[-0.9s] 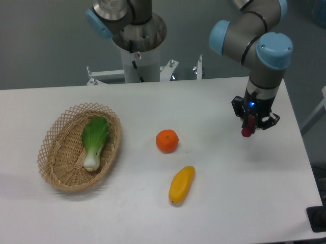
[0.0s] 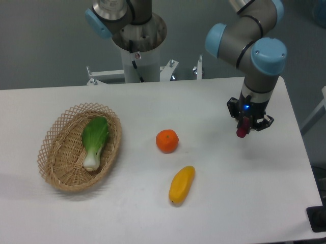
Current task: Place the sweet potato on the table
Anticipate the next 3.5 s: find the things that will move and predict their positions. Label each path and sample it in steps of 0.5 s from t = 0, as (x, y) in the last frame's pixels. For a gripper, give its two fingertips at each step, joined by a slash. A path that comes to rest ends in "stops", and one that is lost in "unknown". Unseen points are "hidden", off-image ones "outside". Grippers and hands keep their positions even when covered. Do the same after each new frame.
purple sweet potato: (246, 125) (223, 132) (198, 119) (187, 115) stops
gripper: (245, 128)/(245, 128) (222, 138)/(222, 138) (197, 123)/(195, 122) (188, 122)/(181, 115) (199, 128)/(180, 111) (220, 132)/(199, 116) (249, 137)/(225, 122) (271, 139)/(244, 125)

